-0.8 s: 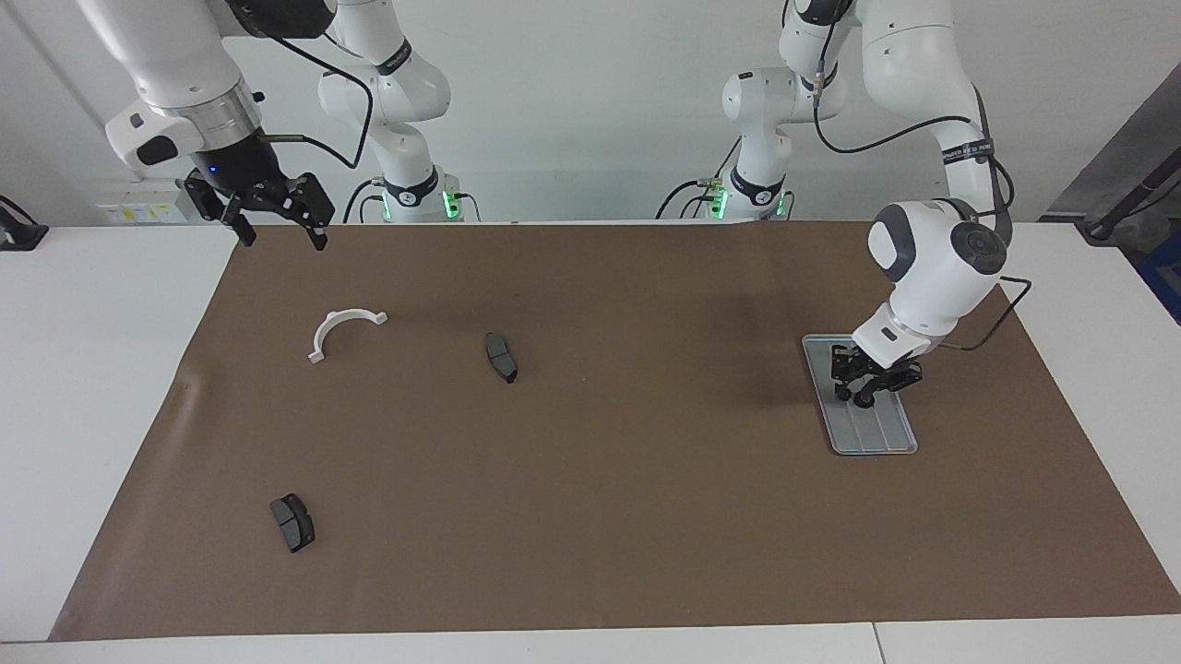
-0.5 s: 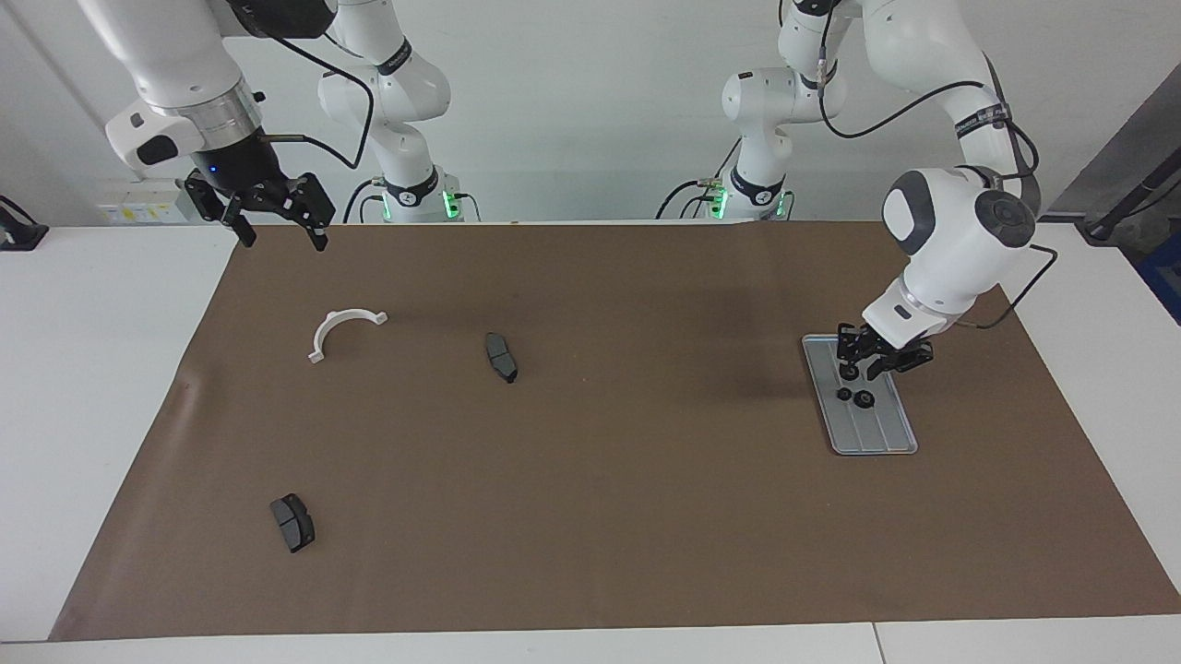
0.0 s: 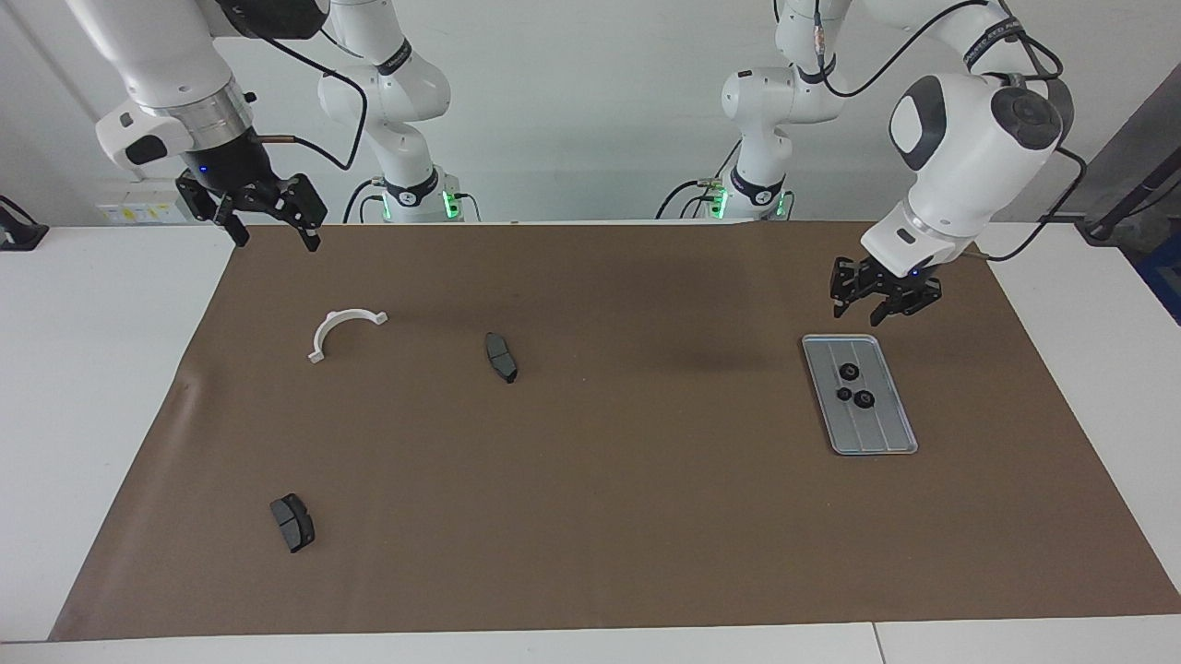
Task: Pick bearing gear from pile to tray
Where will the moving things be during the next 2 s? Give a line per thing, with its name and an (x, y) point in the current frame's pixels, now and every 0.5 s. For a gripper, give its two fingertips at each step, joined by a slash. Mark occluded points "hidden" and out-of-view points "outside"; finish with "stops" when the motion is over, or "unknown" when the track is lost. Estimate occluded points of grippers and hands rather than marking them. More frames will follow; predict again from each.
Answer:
robot's left gripper: (841, 314)/(876, 321) (847, 242)/(910, 254) (859, 234)/(924, 244) (872, 235)/(936, 241) (897, 234)/(960, 237)

